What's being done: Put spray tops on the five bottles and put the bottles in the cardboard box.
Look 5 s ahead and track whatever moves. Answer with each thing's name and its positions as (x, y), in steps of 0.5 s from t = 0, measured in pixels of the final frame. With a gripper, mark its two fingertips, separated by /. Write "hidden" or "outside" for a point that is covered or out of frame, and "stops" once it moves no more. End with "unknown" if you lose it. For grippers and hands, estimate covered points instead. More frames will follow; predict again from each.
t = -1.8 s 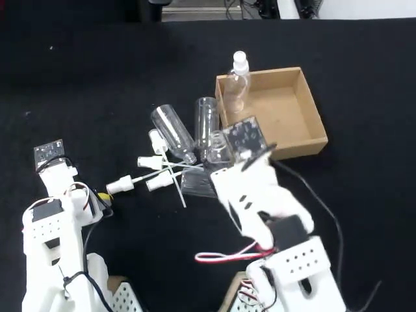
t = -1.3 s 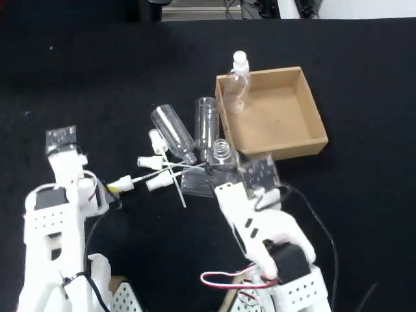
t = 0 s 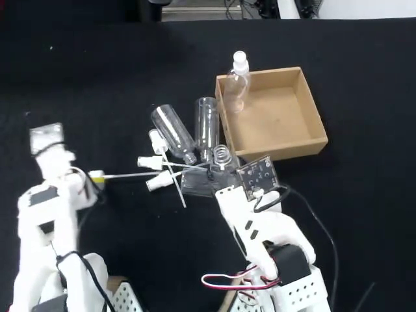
clear plastic bottle: (224, 171) (224, 171) (224, 171) (224, 171) (224, 171) (224, 171) (224, 171) (224, 172) (224, 172) (222, 170) (214, 171)
white spray top with tube: (110, 176) (107, 175) (103, 175) (98, 184) (73, 179) (55, 170) (53, 170) (53, 170) (48, 173) (64, 153) (89, 126)
left gripper: (105, 180)/(93, 174) (104, 174)/(88, 183) (103, 168)/(83, 192) (95, 169)/(78, 192) (74, 150)/(57, 164) (42, 146)/(22, 160) (52, 140)/(28, 156) (64, 146)/(38, 158) (54, 151)/(38, 157) (71, 134)/(57, 137) (98, 100)/(82, 103)
right gripper: (209, 167)/(234, 157) (209, 167)/(234, 157) (209, 167)/(234, 157) (209, 167)/(234, 157) (209, 167)/(234, 157) (209, 167)/(234, 157) (208, 168)/(234, 157) (208, 168)/(233, 157) (208, 168)/(233, 157) (207, 166)/(233, 155) (197, 166)/(223, 154)

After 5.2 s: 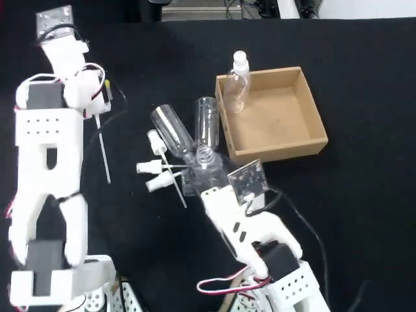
clear plastic bottle: (209, 172) (205, 166) (208, 165) (209, 164) (209, 164) (209, 164) (209, 164) (228, 160) (294, 138) (292, 106) (286, 91)
white spray top with tube: (97, 117) (140, 57) (180, 72) (186, 77) (186, 82) (198, 96) (206, 136) (227, 137) (300, 112) (296, 79) (290, 66)
left gripper: (107, 86)/(90, 88) (150, 23)/(129, 23) (192, 44)/(171, 41) (199, 50)/(175, 48) (198, 55)/(174, 54) (214, 70)/(188, 67) (225, 106)/(184, 98) (155, 102)/(116, 107) (146, 130)/(114, 141) (155, 136)/(122, 143) (158, 138)/(125, 144)
right gripper: (191, 166)/(218, 154) (185, 161)/(213, 145) (188, 158)/(216, 143) (188, 158)/(216, 143) (188, 158)/(216, 143) (188, 158)/(216, 143) (189, 158)/(217, 143) (209, 151)/(239, 140) (275, 121)/(312, 121) (274, 91)/(307, 90) (270, 77)/(301, 76)

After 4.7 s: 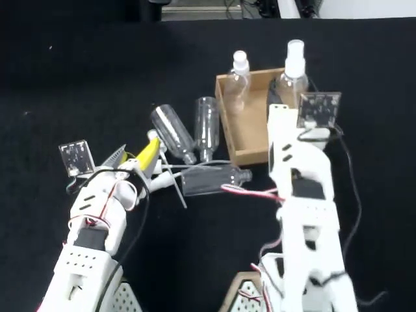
clear plastic bottle: (291, 93) (283, 90) (275, 93) (271, 97) (296, 85) (330, 69) hidden (412, 145) (411, 149) (413, 151) hidden
white spray top with tube: (294, 66) (287, 66) (278, 72) (273, 77) (301, 63) (337, 44) hidden hidden hidden hidden hidden
right gripper: (274, 79)/(306, 78) (268, 76)/(299, 75) (260, 78)/(290, 77) (257, 80)/(286, 79) (280, 68)/(313, 69) (328, 63)/(360, 68) (407, 112)/(415, 126) (405, 130)/(415, 144) (404, 135)/(415, 149) (409, 137)/(415, 153) (409, 134)/(415, 147)

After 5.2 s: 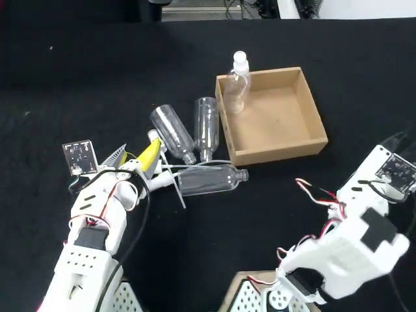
right gripper: (406, 131)/(415, 143) (403, 133)/(415, 146) (408, 126)/(415, 141) (412, 119)/(415, 137) (415, 114)/(415, 134) outside outside outside outside outside outside

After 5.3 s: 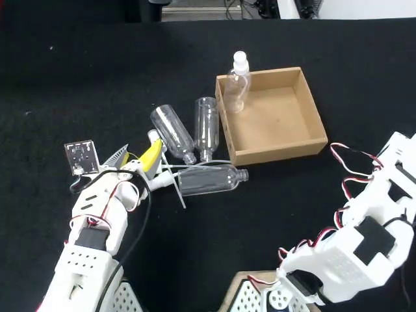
clear plastic bottle: hidden (411, 144) (377, 117) (331, 94) (294, 85) (273, 86) (266, 85) (266, 86) (266, 89) (268, 90) (272, 90)
white spray top with tube: hidden hidden (361, 75) (340, 73) (305, 68) (283, 70) (276, 68) (276, 68) (274, 71) (276, 70) (279, 69)
right gripper: outside (408, 135)/(415, 151) (368, 107)/(387, 117) (319, 83)/(346, 88) (282, 73)/(309, 79) (263, 73)/(288, 78) (255, 73)/(281, 78) (255, 74)/(281, 78) (254, 76)/(281, 80) (254, 79)/(285, 81) (254, 81)/(291, 83)

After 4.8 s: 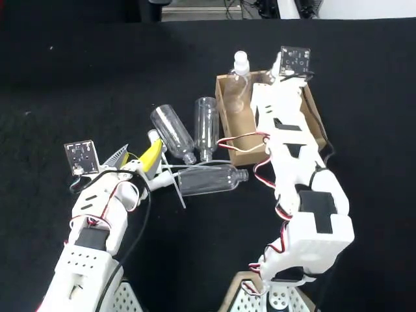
clear plastic bottle: (270, 90) (273, 90) (273, 90) (274, 90) (274, 90) (274, 90) (274, 90) (276, 91) (283, 95) (290, 98) (293, 97)
white spray top with tube: (278, 70) (280, 69) (280, 69) (280, 69) (280, 69) (280, 69) (281, 69) (284, 70) (291, 74) (298, 77) (301, 76)
cardboard box: (270, 115) (270, 115) (270, 115) (270, 115) (270, 115) (270, 115) (271, 116) (272, 117) (276, 119) (279, 121) (283, 121)
right gripper: (254, 80)/(289, 82) (254, 82)/(298, 85) (255, 84)/(309, 89) (259, 92)/(315, 97) (313, 97)/(364, 105) (308, 118)/(338, 117) (312, 122)/(338, 123) (315, 127)/(338, 130) (316, 132)/(338, 135) (316, 137)/(338, 140) (320, 128)/(341, 131)

